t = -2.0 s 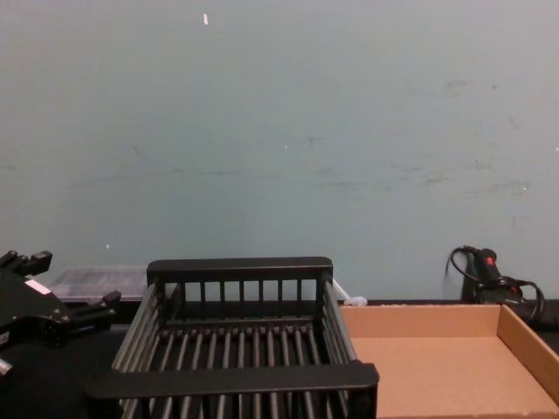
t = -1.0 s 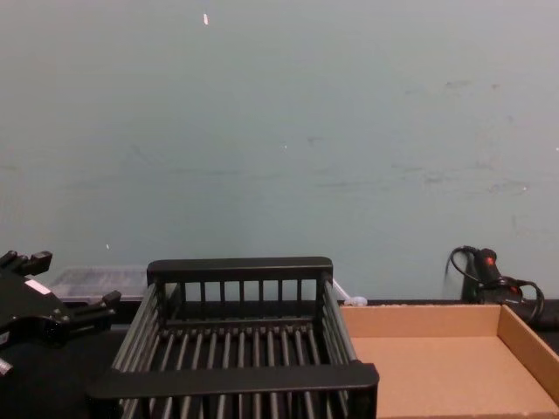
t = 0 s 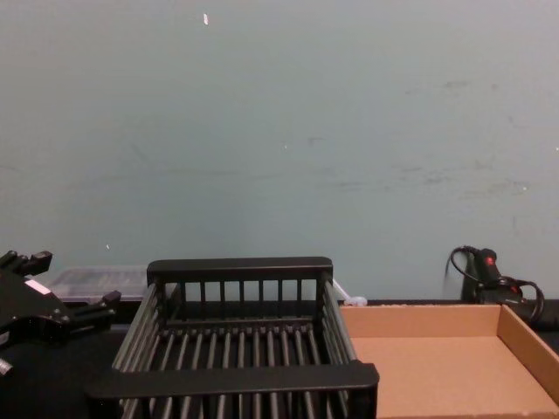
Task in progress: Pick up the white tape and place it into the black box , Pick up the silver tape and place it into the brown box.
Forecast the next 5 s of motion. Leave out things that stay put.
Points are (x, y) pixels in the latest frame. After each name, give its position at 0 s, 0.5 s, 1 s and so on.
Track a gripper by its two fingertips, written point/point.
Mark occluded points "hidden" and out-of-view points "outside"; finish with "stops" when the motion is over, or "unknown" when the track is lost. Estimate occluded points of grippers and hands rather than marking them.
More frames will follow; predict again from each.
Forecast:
white tape roll: hidden hidden hidden (535, 417) (476, 377) (418, 336) (363, 307) (320, 301) (298, 298) (288, 319) (280, 369)
right gripper: outside outside outside outside outside outside (380, 280)/(388, 271) (337, 274)/(345, 266) (315, 272)/(323, 264) (307, 271)/(319, 260) (299, 276)/(324, 255)

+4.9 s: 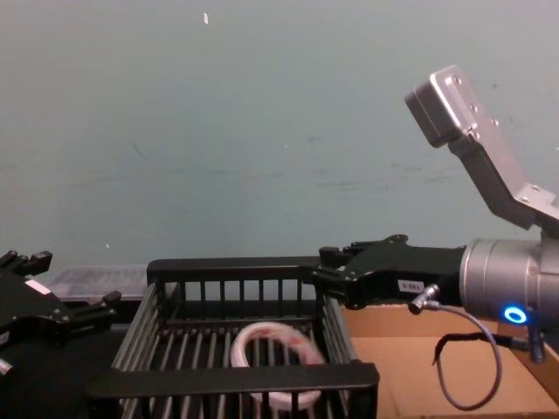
white tape roll: (278, 366) (285, 377) stops
right gripper: (301, 274)/(322, 257) (294, 278)/(334, 248) (297, 272)/(350, 234) (347, 265)/(400, 228) (413, 341)/(458, 286) outside outside outside outside outside outside

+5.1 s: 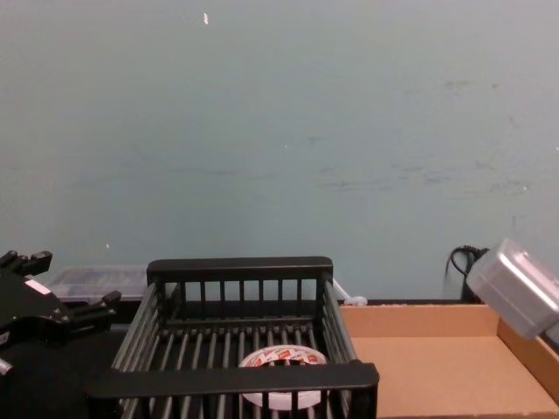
silver tape roll: hidden hidden hidden hidden (443, 396) (466, 350) (468, 337) (468, 364) (467, 383) stops
right gripper: outside outside outside outside (442, 380)/(454, 367) (467, 331)/(480, 322) (471, 319)/(484, 311) (463, 322)/(490, 308) (462, 317)/(511, 292) (493, 310)/(544, 283) (528, 317)/(557, 297)

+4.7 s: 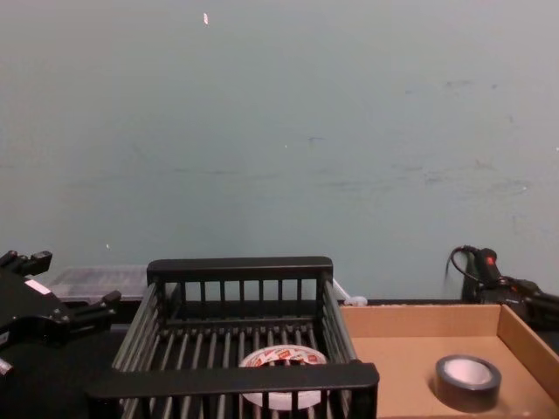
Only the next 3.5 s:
right gripper: (512, 309)/(557, 284) (538, 322)/(557, 306) stops

